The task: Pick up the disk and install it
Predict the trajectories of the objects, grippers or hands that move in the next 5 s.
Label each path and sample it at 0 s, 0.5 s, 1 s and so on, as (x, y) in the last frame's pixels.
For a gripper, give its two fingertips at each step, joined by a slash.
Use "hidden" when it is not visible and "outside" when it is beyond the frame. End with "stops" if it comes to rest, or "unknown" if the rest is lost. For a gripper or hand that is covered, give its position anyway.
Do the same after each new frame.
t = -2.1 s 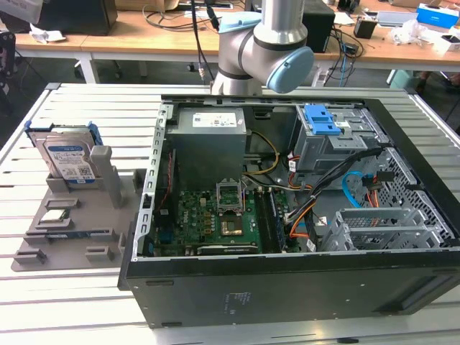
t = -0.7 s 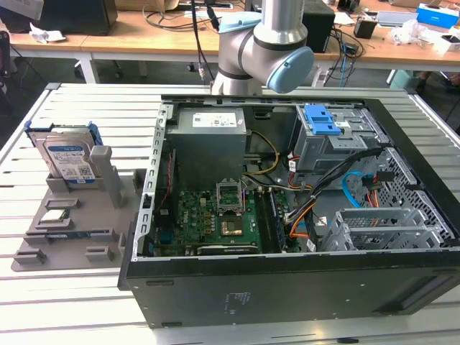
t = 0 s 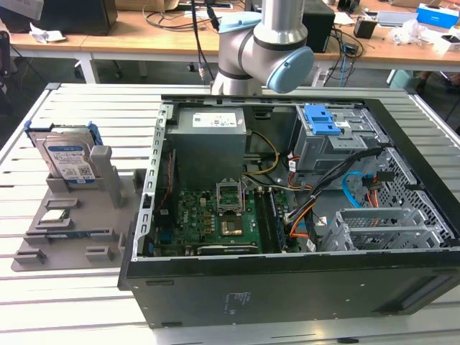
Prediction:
black two-finger gripper: (0, 101)/(2, 88) (0, 101)/(2, 88) (0, 101)/(2, 88) (0, 102)/(2, 90) (0, 103)/(1, 91) (0, 105)/(1, 93) (0, 109)/(2, 97) (0, 113)/(2, 101) (0, 115)/(3, 103) (0, 117)/(4, 104) (0, 120)/(6, 106)

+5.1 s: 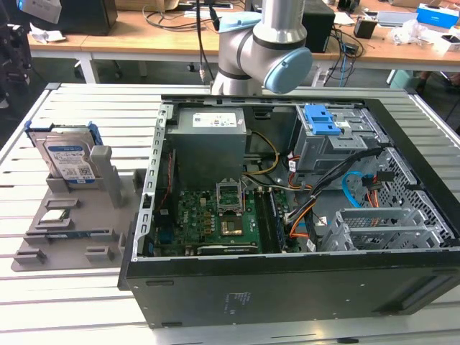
black two-finger gripper: (0, 120)/(6, 106) (8, 120)/(16, 106) (16, 120)/(26, 105) (25, 120)/(36, 104) (33, 119)/(45, 104) (36, 121)/(49, 105) (37, 123)/(50, 107) (39, 126)/(51, 110) (41, 131)/(53, 114) (43, 134)/(55, 117) (45, 136)/(56, 120)

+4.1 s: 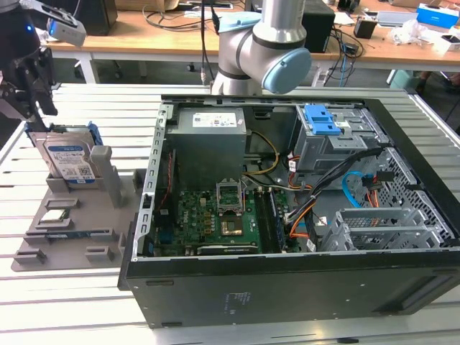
black two-finger gripper: (42, 132)/(53, 114) (44, 134)/(55, 117) (45, 137)/(57, 120) (47, 140)/(58, 124) (49, 142)/(60, 127) (51, 145)/(61, 129) (53, 147)/(62, 132) (54, 150)/(63, 135) (56, 153)/(64, 140) (58, 155)/(65, 143) (59, 155)/(65, 145)

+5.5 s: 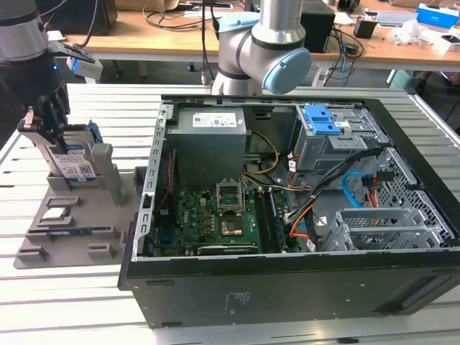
hard disk in blue caddy: (70, 155) (70, 155) (70, 155) (70, 155) (70, 153) (68, 149) (67, 146) (65, 143) (64, 139) (63, 136) (61, 132)
black two-finger gripper: (60, 154)/(65, 147) (60, 154)/(65, 147) (60, 154)/(65, 146) (60, 153)/(65, 146) (59, 151)/(64, 144) (57, 147)/(62, 140) (55, 144)/(60, 137) (54, 140)/(59, 133) (52, 137)/(57, 129) (51, 133)/(56, 126) (49, 129)/(54, 122)

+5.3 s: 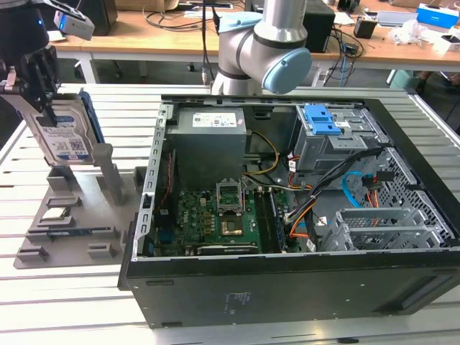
hard disk in blue caddy: (60, 129) (59, 126) (58, 123) (57, 119) (56, 115) (55, 112) (54, 108) (52, 102) (50, 95) (48, 90) (46, 85)
black two-finger gripper: (48, 127)/(53, 119) (47, 123)/(52, 116) (45, 120)/(50, 113) (44, 115)/(49, 108) (42, 111)/(47, 104) (41, 107)/(46, 100) (39, 102)/(44, 96) (36, 96)/(41, 89) (34, 88)/(39, 82) (31, 82)/(36, 76) (28, 77)/(34, 70)

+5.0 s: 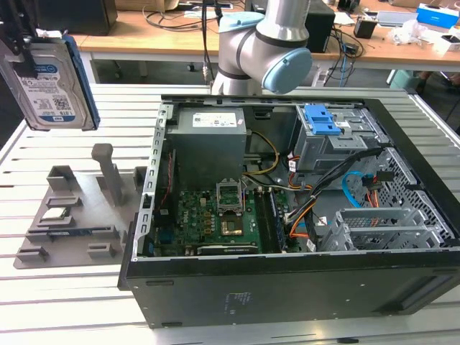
hard disk in blue caddy: (46, 85) (44, 80) (43, 75) (41, 70) (39, 64) (37, 58) (34, 49) (32, 43) (29, 37) (29, 33) (33, 32)
black two-finger gripper: (28, 77)/(34, 70) (26, 71)/(32, 65) (24, 66)/(29, 59) (21, 60)/(27, 54) (19, 54)/(24, 48) (16, 48)/(22, 42) (11, 37)/(17, 31) (8, 30)/(14, 24) (5, 23)/(11, 17) (5, 18)/(11, 13) (9, 17)/(15, 12)

